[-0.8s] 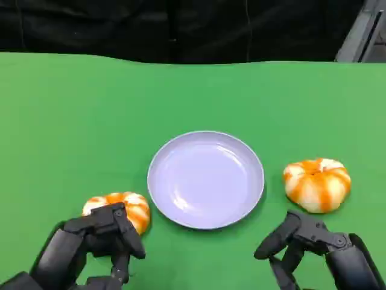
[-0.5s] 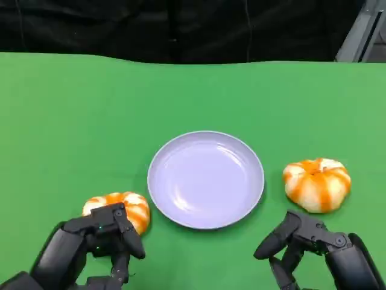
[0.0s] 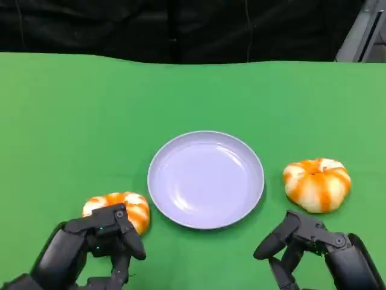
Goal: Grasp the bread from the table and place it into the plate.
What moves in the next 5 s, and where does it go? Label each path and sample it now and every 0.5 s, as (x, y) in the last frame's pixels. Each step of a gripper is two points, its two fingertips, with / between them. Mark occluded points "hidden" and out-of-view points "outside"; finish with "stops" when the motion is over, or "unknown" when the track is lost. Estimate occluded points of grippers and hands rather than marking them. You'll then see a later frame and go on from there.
orange-striped bread roll: (116, 222) (116, 222) (116, 222) (116, 222) (115, 222) (117, 221) (123, 216) (134, 200) (162, 179) (188, 183) (201, 195)
left gripper: (123, 246)/(143, 258) (142, 260)/(154, 204) (135, 275)/(137, 181) (131, 260)/(139, 180) (123, 253)/(138, 189) (118, 247)/(137, 198) (130, 237)/(142, 203) (141, 221)/(152, 190) (166, 201)/(180, 169) (185, 200)/(209, 162) (191, 210)/(214, 157)
right gripper: (270, 258)/(255, 256) (267, 260)/(252, 258) (268, 260)/(253, 259) (267, 261)/(252, 260) (266, 262)/(251, 260) (266, 262)/(250, 260) (264, 260)/(249, 259) (261, 260)/(245, 259) (259, 260)/(243, 259) (259, 262)/(243, 261) (258, 264)/(242, 263)

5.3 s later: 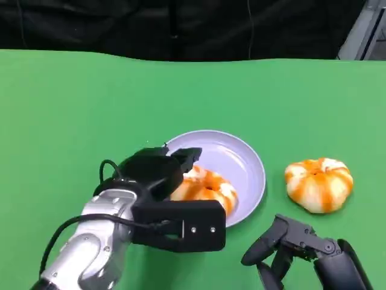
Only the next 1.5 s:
left gripper: (192, 214)/(201, 150) (173, 229)/(182, 153) (141, 247)/(161, 210) (112, 247)/(140, 249)

